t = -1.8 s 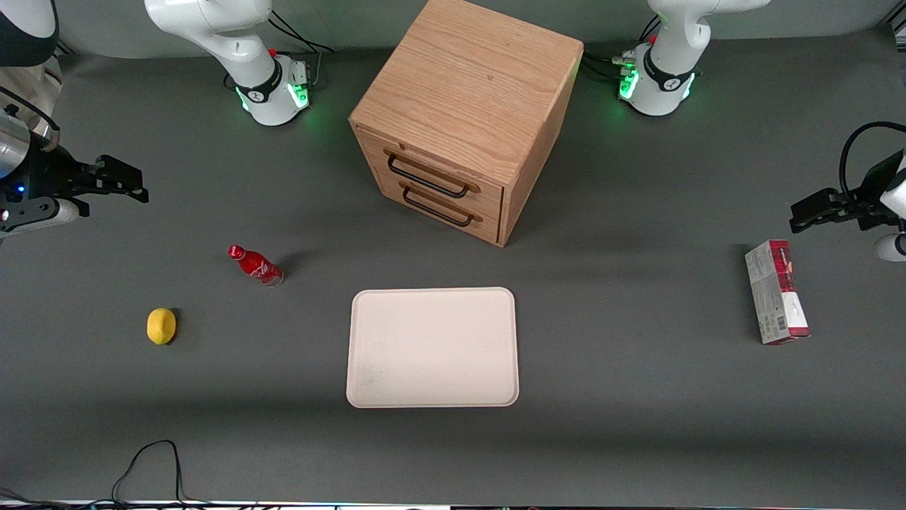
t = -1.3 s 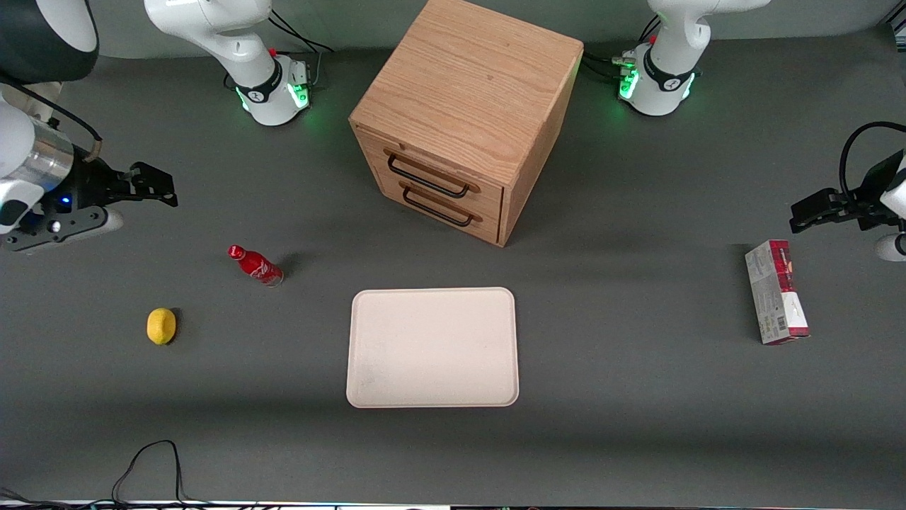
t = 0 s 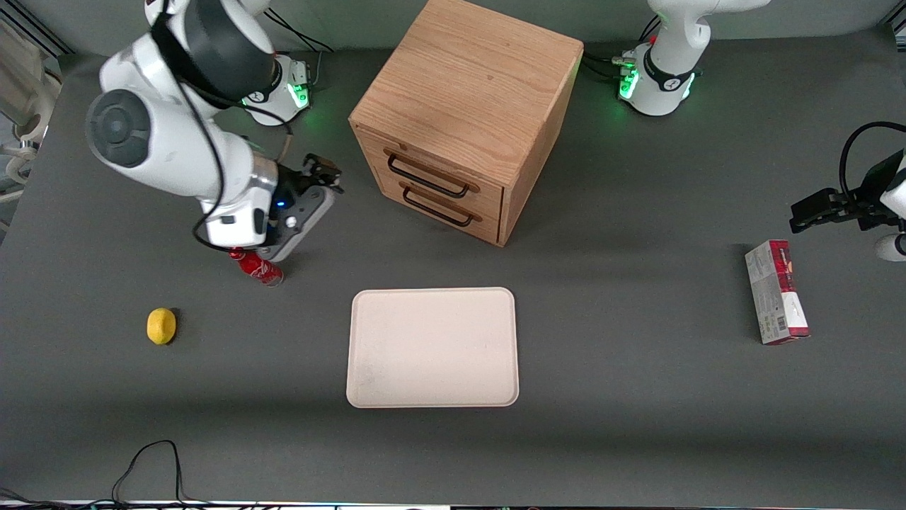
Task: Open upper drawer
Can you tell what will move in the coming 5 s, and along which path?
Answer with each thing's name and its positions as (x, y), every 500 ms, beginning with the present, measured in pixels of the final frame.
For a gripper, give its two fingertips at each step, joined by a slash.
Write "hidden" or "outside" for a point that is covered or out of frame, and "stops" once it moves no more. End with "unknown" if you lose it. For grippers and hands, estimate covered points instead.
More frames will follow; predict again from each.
upper wooden drawer with black handle: (457, 120) (457, 120) (457, 120) (457, 120) (457, 120) (457, 120) (456, 122) (453, 128) (449, 135) (445, 143) (441, 150)
gripper: (304, 229)/(337, 191) (360, 235)/(389, 195) (390, 228)/(415, 188) (407, 220)/(428, 179) (409, 218)/(429, 177) (409, 222)/(429, 182) (410, 223)/(429, 184) (407, 231)/(426, 191) (399, 238)/(420, 199) (387, 247)/(410, 209) (381, 254)/(404, 216)

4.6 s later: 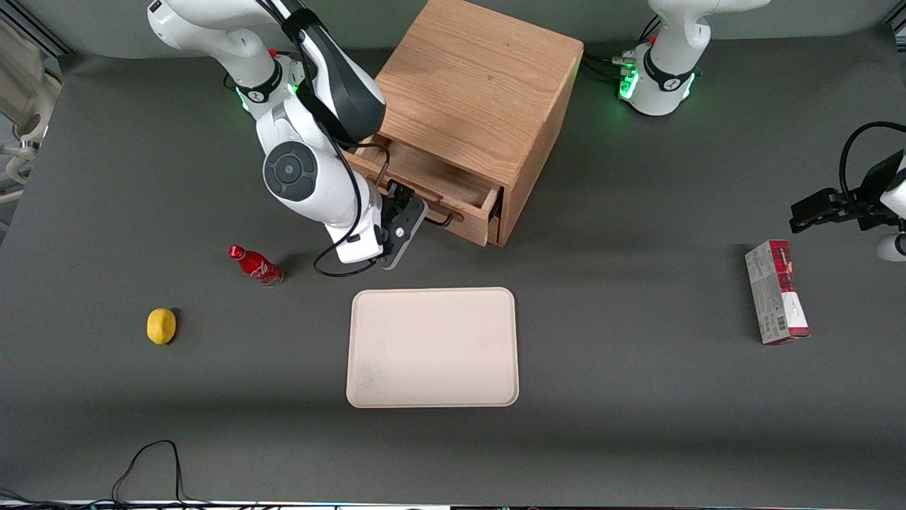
upper wooden drawer with black handle: (444, 144) (441, 151) (437, 157) (432, 165) (428, 174) (423, 183) (419, 191) (416, 197) (412, 204) (406, 212) (402, 221)
gripper: (386, 248)/(409, 210) (381, 256)/(404, 217) (383, 264)/(407, 225) (380, 269)/(404, 231) (373, 280)/(398, 242) (366, 289)/(392, 251) (355, 299)/(382, 261) (353, 306)/(380, 268) (348, 315)/(376, 278) (340, 324)/(369, 287) (332, 333)/(362, 296)

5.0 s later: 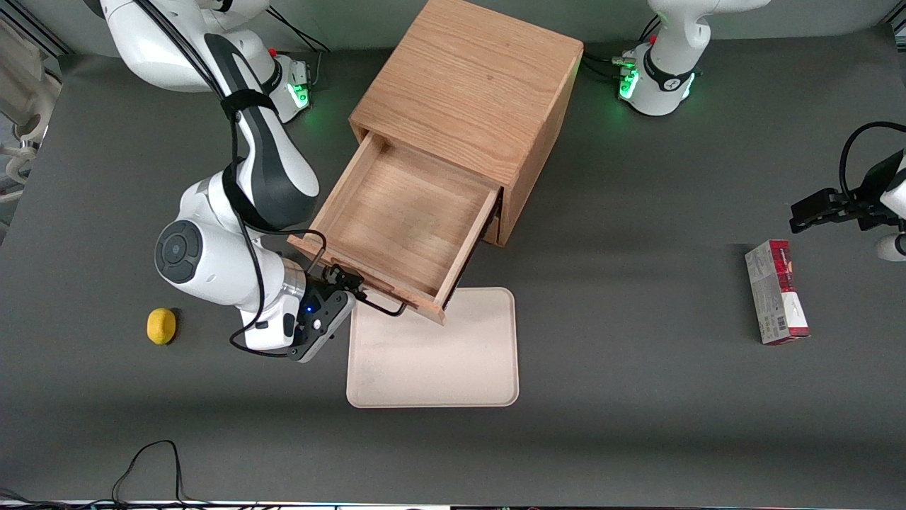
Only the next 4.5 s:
gripper: (332, 333)/(362, 296) (327, 338)/(358, 301) (325, 339)/(356, 303) (315, 347)/(348, 310) (292, 334)/(325, 295) (192, 289)/(230, 257) (132, 241)/(179, 227) (116, 220)/(165, 209) (135, 213)/(182, 204) (118, 207)/(170, 200)

